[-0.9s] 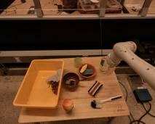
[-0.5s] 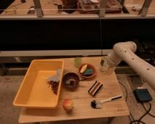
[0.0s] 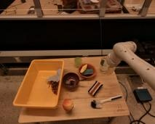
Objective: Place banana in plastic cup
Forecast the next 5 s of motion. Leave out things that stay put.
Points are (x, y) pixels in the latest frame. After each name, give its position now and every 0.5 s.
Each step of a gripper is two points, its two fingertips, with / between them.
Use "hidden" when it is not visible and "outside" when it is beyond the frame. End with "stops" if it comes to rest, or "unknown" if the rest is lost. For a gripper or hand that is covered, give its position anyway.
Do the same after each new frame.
robot's right gripper: (107, 73)/(101, 60) (107, 73)/(101, 60) (107, 73)/(101, 60) (103, 72)/(97, 59) (93, 71)/(85, 59) (90, 73)/(83, 60) (88, 74)/(81, 62) (87, 75)/(81, 63) (85, 76)/(80, 63) (84, 73)/(81, 66) (83, 70)/(83, 69)

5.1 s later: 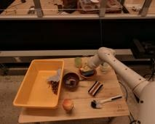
small yellow banana: (84, 68) (88, 61) (86, 54) (81, 54) (80, 54) (79, 56) (79, 56) (79, 57) (78, 58) (78, 59) (78, 59)
robot's right gripper: (83, 69)/(83, 68) (87, 62)/(87, 61) (85, 55)/(85, 54) (80, 55)/(80, 54) (78, 55)/(78, 55) (78, 56)/(77, 56) (77, 58)/(77, 57) (77, 58)/(77, 58) (77, 59)/(77, 58) (77, 60)/(76, 59) (78, 64)/(76, 55)

